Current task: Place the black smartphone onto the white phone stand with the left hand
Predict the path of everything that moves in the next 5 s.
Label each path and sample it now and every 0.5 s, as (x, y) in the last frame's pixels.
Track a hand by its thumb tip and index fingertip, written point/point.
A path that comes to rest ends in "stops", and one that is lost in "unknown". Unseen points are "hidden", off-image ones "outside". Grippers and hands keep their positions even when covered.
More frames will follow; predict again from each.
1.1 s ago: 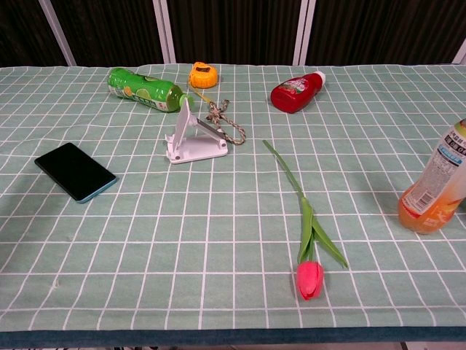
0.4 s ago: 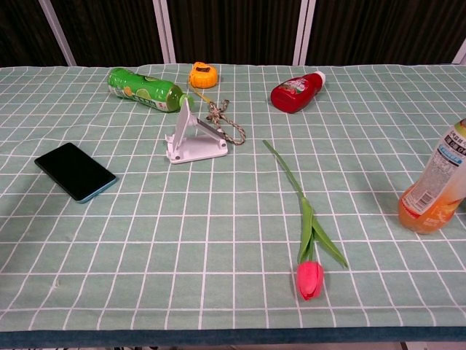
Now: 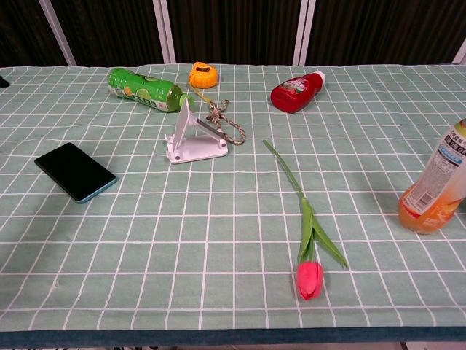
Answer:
black smartphone: (75, 172) (75, 172) (75, 172) (75, 172) (75, 172) (75, 172) (75, 172) (84, 155) (103, 119) (138, 90) (169, 89)
left robot hand: (0, 142)/(9, 85) (16, 172)/(88, 117) (31, 187)/(91, 149) (42, 192)/(98, 156) (50, 191)/(98, 160) (55, 190)/(98, 162) (58, 187)/(98, 162) (67, 171)/(101, 143) (95, 138)/(112, 106) (142, 107)/(140, 79) (175, 102)/(168, 78)

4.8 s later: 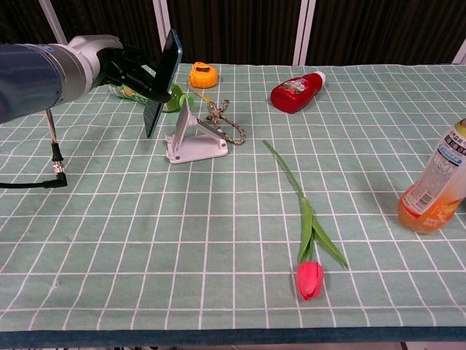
black smartphone: (162, 84) (178, 96) (183, 101) (181, 104) (180, 107) (179, 108) (179, 109) (175, 108) stops
left robot hand: (169, 98)/(162, 75) (185, 107)/(178, 82) (189, 112)/(182, 87) (188, 115)/(181, 89) (186, 118)/(179, 91) (185, 120)/(178, 93) (184, 121)/(178, 94) (180, 119)/(176, 93) (176, 124)/(170, 90) (169, 129)/(158, 82) (148, 122)/(136, 74)

